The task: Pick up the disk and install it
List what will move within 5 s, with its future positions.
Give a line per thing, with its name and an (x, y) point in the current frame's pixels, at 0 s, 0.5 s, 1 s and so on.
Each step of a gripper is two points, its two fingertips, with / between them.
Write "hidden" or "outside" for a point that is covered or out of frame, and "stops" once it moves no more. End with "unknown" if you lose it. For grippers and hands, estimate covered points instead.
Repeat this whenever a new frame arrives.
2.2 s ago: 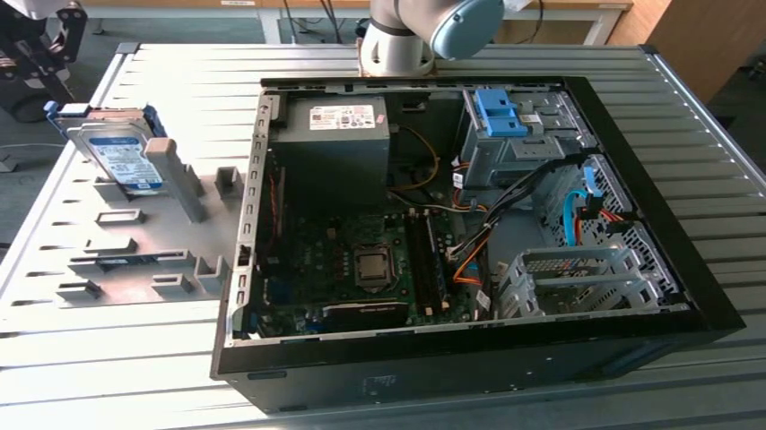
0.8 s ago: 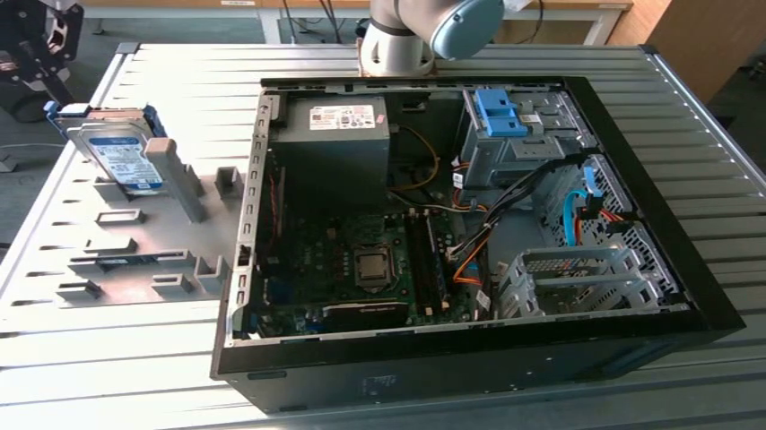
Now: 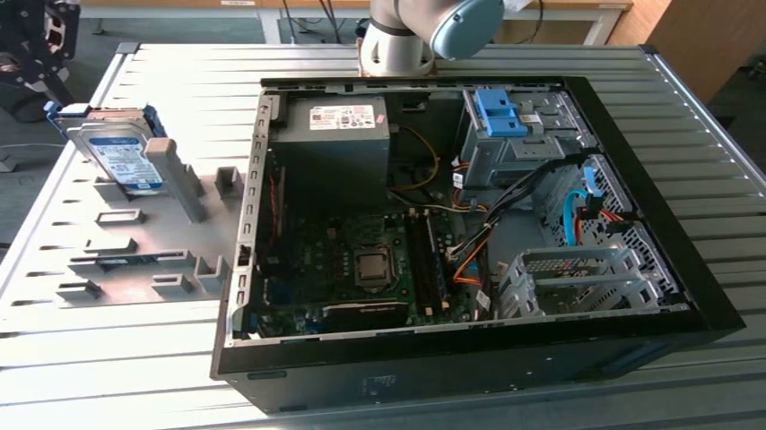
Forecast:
gripper: (67, 101)/(66, 101) (66, 101)/(66, 102) (66, 102)/(66, 102) (66, 103)/(65, 103) (66, 104)/(66, 104) (66, 104)/(65, 104) (66, 104)/(65, 105) (71, 95)/(70, 97) (74, 90)/(64, 102) (76, 86)/(62, 109) (72, 90)/(56, 114)

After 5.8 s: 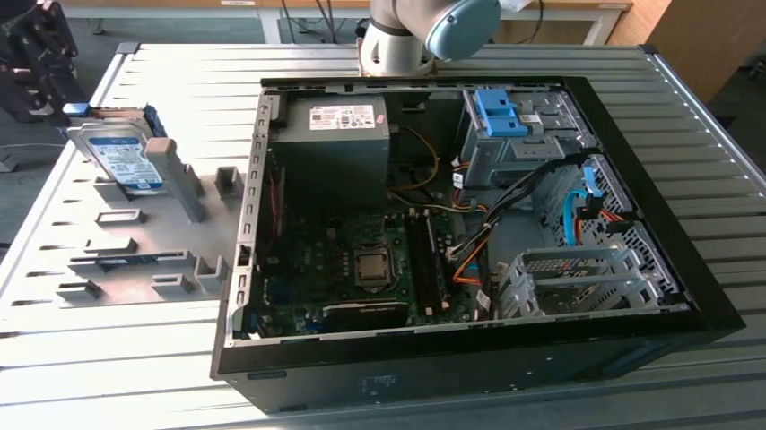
gripper: (78, 99)/(63, 124) (84, 104)/(69, 128) (84, 105)/(70, 128) (84, 109)/(73, 129) (88, 114)/(77, 134) (90, 117)/(79, 137) (92, 120)/(81, 139) stops

